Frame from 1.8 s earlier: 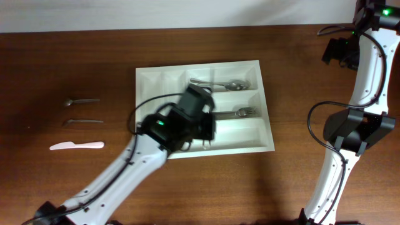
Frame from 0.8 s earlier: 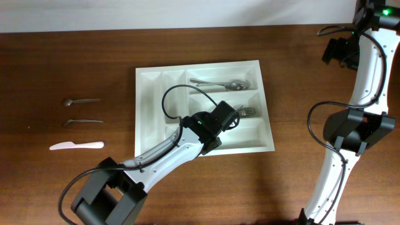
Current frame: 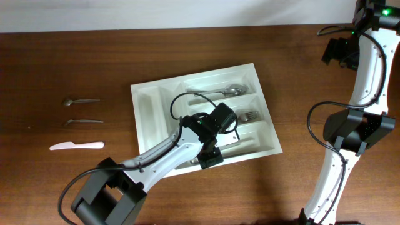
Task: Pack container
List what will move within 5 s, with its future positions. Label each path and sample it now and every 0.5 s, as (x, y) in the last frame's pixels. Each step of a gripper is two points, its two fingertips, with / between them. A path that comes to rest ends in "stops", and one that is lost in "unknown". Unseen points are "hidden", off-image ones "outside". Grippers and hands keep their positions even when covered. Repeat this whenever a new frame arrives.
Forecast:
pink plastic knife: (77, 146) (77, 146) (77, 146) (77, 146) (77, 146) (77, 146) (77, 146) (77, 146) (81, 143) (108, 110) (161, 102)
robot's left gripper: (201, 131)/(211, 157) (178, 98)/(202, 116) (104, 132)/(119, 103) (97, 154)/(98, 127) (88, 161)/(89, 135) (83, 164)/(85, 138) (83, 161)/(85, 138) (84, 154)/(86, 137) (85, 148)/(85, 146) (105, 117)/(107, 115) (166, 104)/(169, 103)

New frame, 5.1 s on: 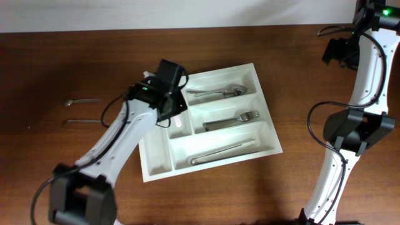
pink plastic knife: (172, 102) (173, 112) stops
small metal spoon: (83, 121) (83, 121) (83, 121) (83, 121) (83, 121) (83, 121) (83, 121) (83, 120) (84, 119) (94, 114) hidden
robot's left gripper: (170, 106)/(172, 105) (165, 114)/(184, 108) (113, 116)/(134, 92) (84, 125)/(90, 97) (85, 137)/(89, 113) (80, 134)/(84, 109) (79, 136)/(84, 111) (79, 132)/(83, 107) (83, 119)/(83, 119) (92, 118)/(92, 118) (132, 101)/(132, 101)

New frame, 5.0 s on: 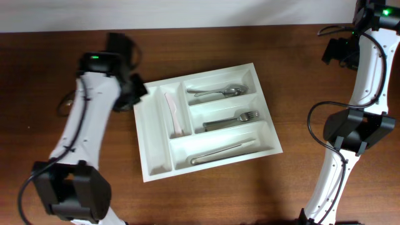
small metal spoon: hidden (149, 119) (150, 126) (152, 132) stops
robot's left gripper: (132, 101)/(132, 101) (147, 117)/(147, 117) (138, 121)/(159, 117) (93, 110)/(103, 83) (78, 120)/(76, 94) (76, 119)/(74, 93) (77, 119)/(75, 94) (75, 121)/(72, 97) (76, 120)/(74, 103) (75, 109)/(75, 109) (75, 107)/(75, 107)

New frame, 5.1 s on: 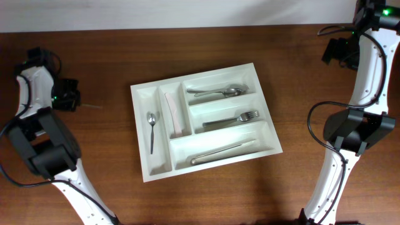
small metal spoon: (82, 104) (107, 93) (143, 109) (149, 119) (154, 128) (157, 134) stops
robot's left gripper: (77, 105)/(77, 105) (102, 87)/(102, 87) (144, 106)/(144, 106) (137, 121)/(161, 116) (87, 71)/(122, 57) outside/(21, 73) outside/(23, 77) stops
robot's right gripper: (328, 63)/(359, 73) (328, 63)/(359, 73) (328, 63)/(359, 73) (328, 63)/(359, 73) (328, 63)/(359, 73) (319, 62)/(348, 74) (299, 48)/(340, 50) (344, 109)/(395, 118) (386, 169)/outside (360, 134)/outside (313, 125)/(348, 129)

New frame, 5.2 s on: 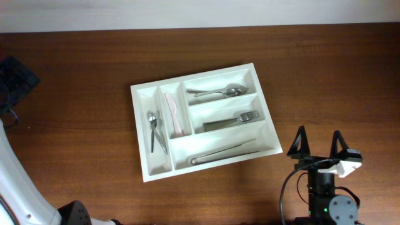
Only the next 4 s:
robot's left gripper: outside/(23, 77) outside/(23, 77) outside/(23, 77) outside/(23, 78) (51, 139)/(86, 119) (83, 140)/(121, 136) (93, 145)/(128, 142) stops
robot's right gripper: (303, 126)/(336, 130) (292, 133)/(322, 137) stops

